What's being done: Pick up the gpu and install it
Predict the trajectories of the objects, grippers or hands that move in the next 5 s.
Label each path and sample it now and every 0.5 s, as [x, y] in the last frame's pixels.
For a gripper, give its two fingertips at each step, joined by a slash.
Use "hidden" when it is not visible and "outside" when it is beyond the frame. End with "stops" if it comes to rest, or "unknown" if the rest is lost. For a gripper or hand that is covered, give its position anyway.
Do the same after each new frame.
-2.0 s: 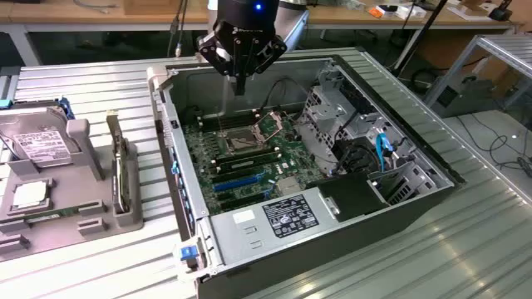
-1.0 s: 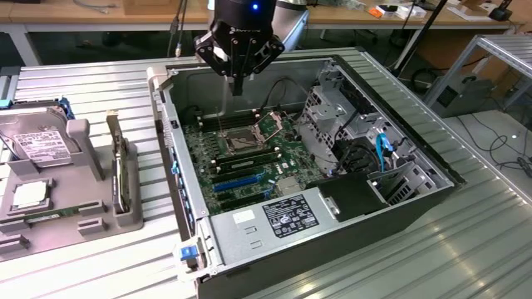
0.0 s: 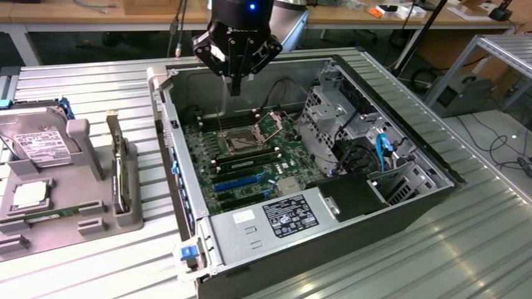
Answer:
gripper: [234, 91]/[233, 91] [233, 91]/[233, 92] [231, 92]/[230, 92] [229, 92]/[229, 92] [228, 92]/[228, 92] [226, 92]/[226, 92] [224, 93]/[224, 93] [223, 93]/[223, 93] stops

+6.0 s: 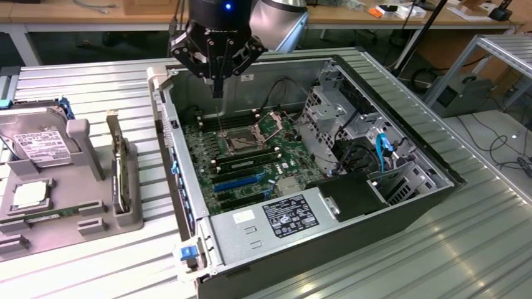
gripper: [217, 93]/[216, 93] [215, 94]/[214, 94] [213, 94]/[213, 94] [212, 94]/[211, 94] [210, 94]/[210, 94] [208, 94]/[208, 94] [207, 94]/[207, 95] [206, 95]/[206, 95] [204, 95]/[204, 95] stops

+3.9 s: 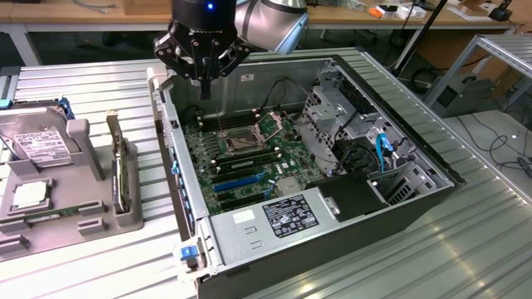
gripper: [204, 95]/[204, 95] [203, 95]/[203, 95] [202, 95]/[201, 95] [200, 95]/[200, 95] [199, 95]/[198, 96] [197, 96]/[196, 96] [193, 96]/[193, 96] [191, 96]/[191, 96] [190, 96]/[190, 96] stops

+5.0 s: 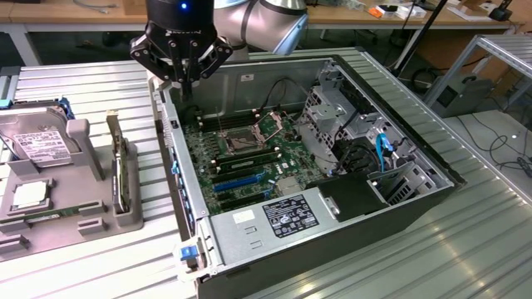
gripper: [187, 97]/[186, 97] [185, 97]/[185, 97] [183, 97]/[183, 97] [182, 97]/[181, 97] [180, 98]/[179, 98] [178, 98]/[177, 98] [177, 98]/[176, 98] [175, 98]/[175, 98] stops

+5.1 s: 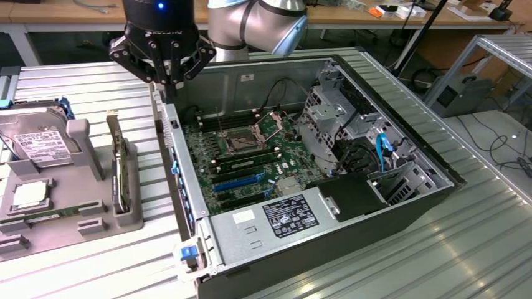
gripper: [172, 99]/[171, 99] [171, 99]/[170, 99] [169, 99]/[168, 99] [167, 99]/[167, 99] [165, 99]/[165, 99] [163, 100]/[162, 100] [162, 100]/[161, 100] [160, 100]/[160, 100] stops

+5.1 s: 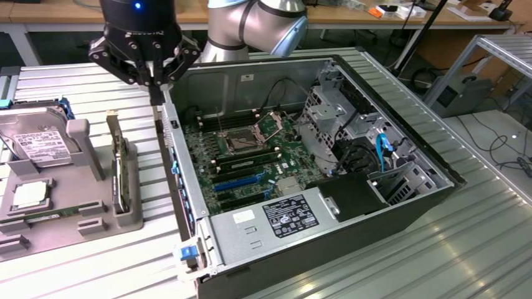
gripper: [157, 100]/[156, 100] [155, 100]/[155, 101] [154, 101]/[154, 101] [150, 101]/[150, 101] [146, 102]/[145, 102] [142, 102]/[142, 102] [140, 102]/[139, 102] [136, 103]/[136, 103] [134, 103]/[133, 103] [131, 103]/[130, 103] [128, 104]/[127, 104]

